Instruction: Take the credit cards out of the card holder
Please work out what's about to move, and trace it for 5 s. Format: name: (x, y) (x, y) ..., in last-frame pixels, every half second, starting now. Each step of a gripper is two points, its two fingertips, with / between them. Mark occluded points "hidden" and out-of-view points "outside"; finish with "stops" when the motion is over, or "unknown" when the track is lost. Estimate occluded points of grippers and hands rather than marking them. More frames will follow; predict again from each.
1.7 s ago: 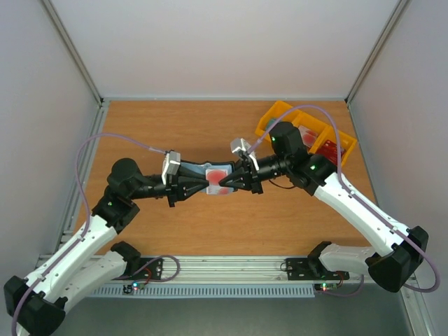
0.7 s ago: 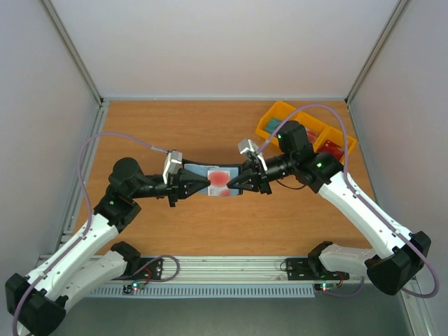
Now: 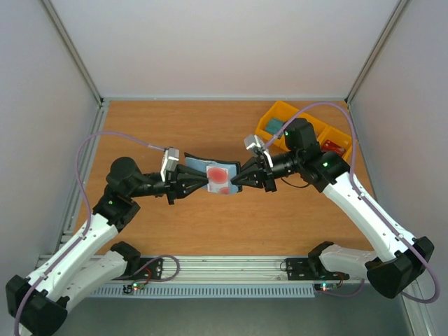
black card holder with blue sleeves: (214, 174) (215, 173) (216, 172) (214, 174) (226, 167) (236, 187) (239, 200) (243, 200) stops
white card with red circles: (218, 180) (217, 178) (216, 176) (217, 178) (204, 166) (198, 164) (200, 167) (205, 171) (209, 191) (208, 203) (209, 205)
white card with red circles: hidden hidden (222, 178) hidden (233, 170) (237, 189) (245, 200) (250, 201) stops
robot's left gripper: (207, 174)/(207, 178) (206, 175)/(206, 175) (206, 172)/(207, 176) (209, 176)/(209, 176) (198, 167)/(198, 167) (190, 166)/(190, 166) (193, 167)/(193, 167) (197, 171)/(197, 171) (201, 190)/(201, 190) (202, 206)/(202, 206) (202, 205)/(202, 205)
robot's right gripper: (232, 181)/(232, 180) (236, 179)/(235, 177) (236, 179)/(235, 178) (234, 183)/(233, 181) (241, 173)/(241, 171) (245, 191)/(246, 190) (251, 199)/(252, 199) (275, 189)/(284, 190) (257, 156)/(262, 139) (219, 212)/(213, 185) (215, 203)/(214, 200)

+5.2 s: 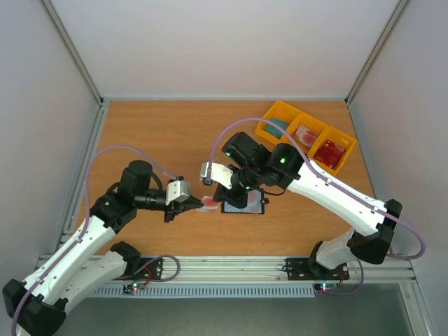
white card with red circles: (209, 204) (249, 157) (300, 135) (308, 133) (305, 136) stops
robot's left gripper: (202, 203)/(202, 203) (193, 173)/(205, 198) (161, 174)/(184, 182) (154, 174)/(177, 179) (153, 174)/(177, 179) (154, 174)/(177, 179) (156, 175)/(178, 180) (160, 175)/(181, 181) (182, 194)/(199, 191) (207, 197)/(224, 193) (223, 199)/(237, 198)
robot's right gripper: (215, 200)/(215, 200) (253, 157)/(253, 157) (315, 132)/(315, 132) (315, 130)/(315, 130) (310, 130)/(310, 130) (311, 123)/(319, 127) (275, 123)/(286, 118) (256, 197)/(269, 190) (254, 205)/(266, 199) (251, 205)/(262, 199) (244, 203)/(254, 198)

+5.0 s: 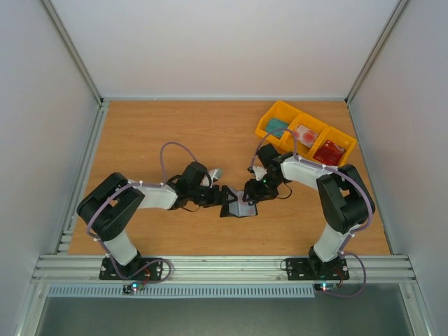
black card holder with blue sleeves: (239, 202) (236, 196) (231, 182) (227, 173) (225, 171) (223, 168) (222, 168) (221, 169) (223, 168) (224, 168) (237, 154)
white card with red circles: (245, 204) (244, 197) (239, 182) (237, 174) (235, 172) (234, 170) (233, 169) (232, 169) (233, 170) (234, 169) (239, 160)
robot's left gripper: (223, 199)/(237, 198) (231, 198)/(232, 198) (224, 177)/(224, 178) (212, 168)/(213, 170) (211, 165)/(211, 166) (211, 166)/(211, 168) (211, 167)/(211, 169) (210, 164)/(211, 166) (210, 165)/(211, 167) (210, 168)/(210, 169) (201, 153)/(209, 172)
robot's right gripper: (244, 203)/(254, 198) (248, 199)/(257, 196) (259, 167)/(266, 154) (252, 182)/(253, 158) (260, 179)/(264, 153) (246, 164)/(249, 149) (230, 180)/(230, 158) (223, 174)/(223, 168) (244, 177)/(247, 157) (232, 175)/(232, 159) (242, 154)/(243, 152)

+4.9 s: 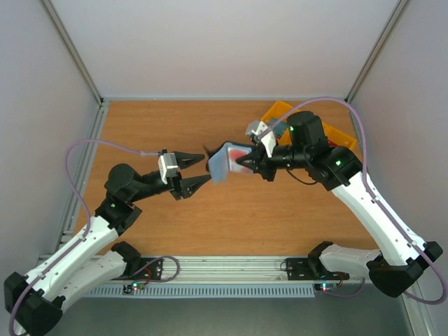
black card holder with blue sleeves: (231, 160) (242, 144) (215, 164) (215, 168) (214, 166) (212, 167) (212, 177) (208, 227) (207, 233) stops
white card with red circles: (239, 160) hidden (226, 167) (227, 172) (225, 169) (224, 170) (227, 176) hidden hidden hidden hidden
robot's left gripper: (203, 155)/(209, 173) (212, 168)/(215, 181) (214, 166)/(217, 174) (215, 171)/(217, 178) (215, 169)/(216, 173) (213, 169)/(213, 169) (216, 178)/(216, 178) (216, 177)/(216, 177) (200, 204)/(199, 229) (208, 235)/(191, 256) (216, 221)/(202, 240)
robot's right gripper: (236, 163)/(236, 161) (249, 147)/(250, 145) (223, 169)/(224, 167) (224, 175)/(224, 173) (223, 172)/(223, 169) (220, 172)/(220, 170) (224, 179)/(222, 169) (229, 171)/(229, 171) (238, 197)/(243, 191) (230, 216)/(239, 210) (221, 225)/(230, 220)

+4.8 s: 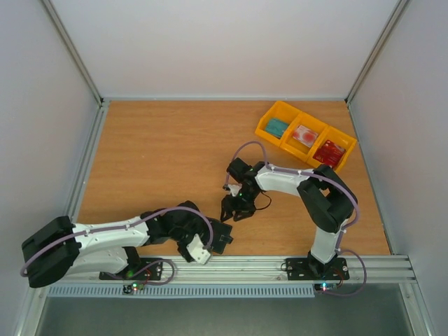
black card holder with blue sleeves: (207, 233) (212, 227) (216, 223) (218, 224) (213, 229) (210, 233) (211, 234) (212, 229) (256, 160) (244, 165) (226, 178)
white card with red circles: hidden hidden hidden hidden hidden hidden hidden (222, 225) hidden hidden (226, 186)
robot's left gripper: (218, 233)/(202, 254) (211, 217)/(197, 236) (215, 214)/(203, 230) (211, 229)/(209, 232) (208, 227)/(208, 227) (206, 227)/(206, 227) (207, 229)/(207, 229) (208, 227)/(208, 227) (210, 182)/(214, 206) (222, 179)/(226, 191) (217, 181)/(219, 189)
robot's right gripper: (223, 223)/(232, 218) (220, 225)/(229, 221) (220, 225)/(229, 221) (223, 226)/(232, 222) (231, 193)/(237, 185) (232, 226)/(230, 206) (231, 238)/(225, 217) (223, 230)/(223, 229) (256, 171)/(257, 170) (232, 178)/(232, 176) (228, 185)/(228, 184)

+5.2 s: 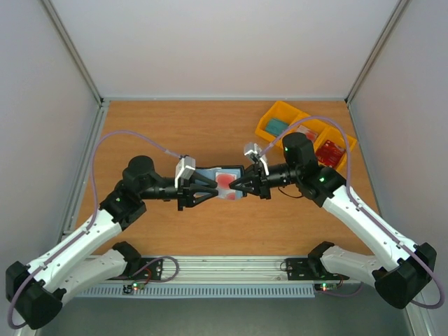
robot's left gripper: (216, 182)/(217, 190) (215, 182)/(216, 190) (218, 178)/(219, 183) (218, 182)/(218, 182) (216, 183)/(216, 183) stops
robot's right gripper: (230, 187)/(230, 185) (233, 189)/(232, 187) (230, 181)/(230, 179) (231, 189)/(229, 180) (233, 190)/(232, 185) (234, 189)/(233, 188) (235, 192)/(234, 190) (236, 192)/(236, 190) stops

